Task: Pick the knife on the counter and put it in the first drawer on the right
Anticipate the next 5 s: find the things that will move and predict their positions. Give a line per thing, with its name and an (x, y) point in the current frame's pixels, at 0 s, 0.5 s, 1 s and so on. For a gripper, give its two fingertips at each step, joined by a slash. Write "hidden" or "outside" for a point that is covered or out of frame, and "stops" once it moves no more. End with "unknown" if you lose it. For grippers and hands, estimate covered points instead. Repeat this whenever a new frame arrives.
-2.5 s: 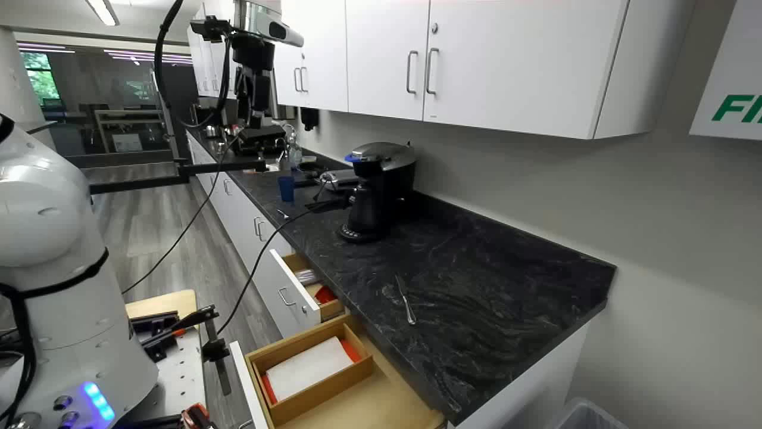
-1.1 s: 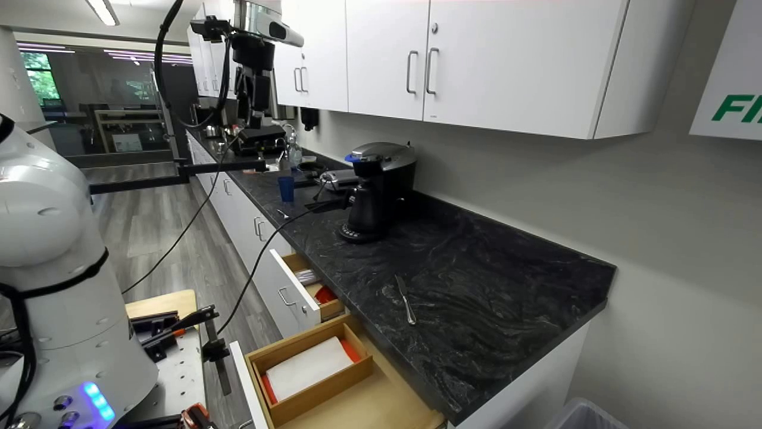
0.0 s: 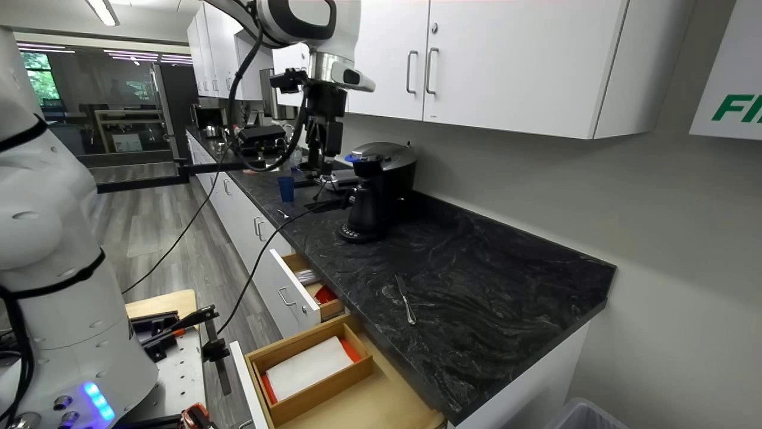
gripper: (327, 175)/(315, 167) (358, 182)/(344, 173) (363, 181)/(349, 172) (373, 194)/(353, 187) (397, 234)/(370, 227) (416, 251)/(385, 248) (422, 242)/(391, 244) (419, 244)/(389, 245) (419, 245)/(388, 246) (421, 246)/(389, 248) (438, 265)/(405, 272)

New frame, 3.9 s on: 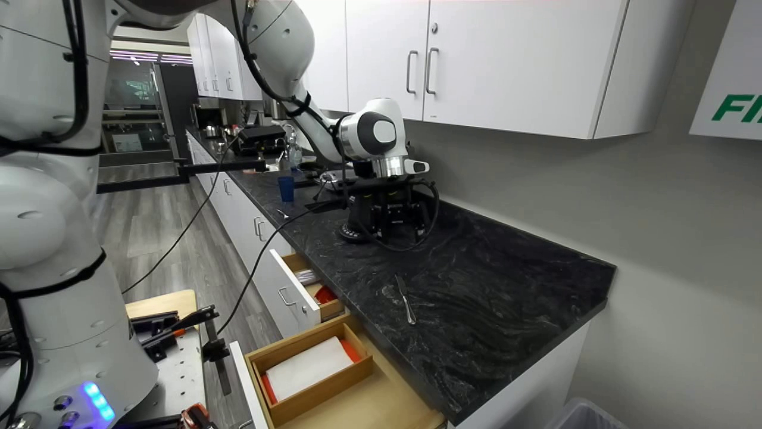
silver table knife: (405, 300) (405, 300) (405, 300) (405, 300) (405, 300) (405, 300) (405, 300) (402, 300) (396, 300) (392, 294) (388, 283)
gripper: (419, 244)/(389, 245) (419, 245)/(388, 247) (433, 259)/(399, 264) (441, 274)/(410, 282) (431, 276)/(403, 281) (424, 287)/(396, 290) (417, 297)/(389, 298) (410, 299)/(394, 300) (397, 301)/(393, 301) (399, 297)/(395, 297) (388, 281)/(384, 280)

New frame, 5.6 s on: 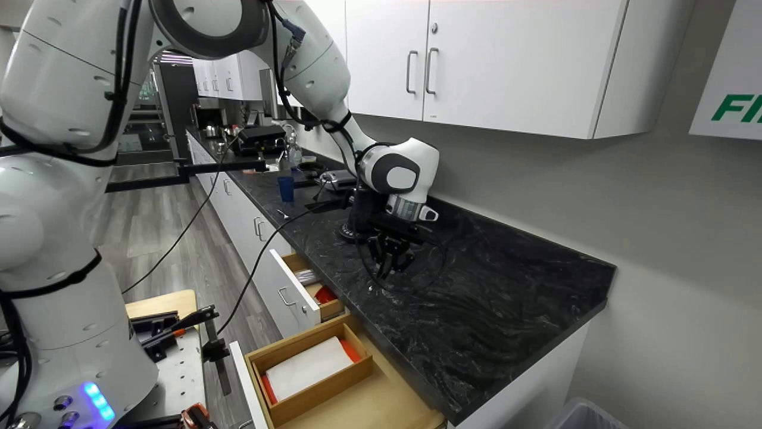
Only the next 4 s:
silver table knife: (380, 278) (364, 276) (340, 276) (326, 282) (316, 292) (304, 306) (299, 313) (303, 345) (306, 369)
gripper: (386, 280)/(381, 278) (373, 280)/(369, 279) (351, 279)/(347, 277) (335, 281)/(332, 279) (325, 298)/(323, 295) (311, 312)/(310, 309) (309, 314)/(307, 312) (310, 318)/(304, 309) (311, 318)/(301, 300)

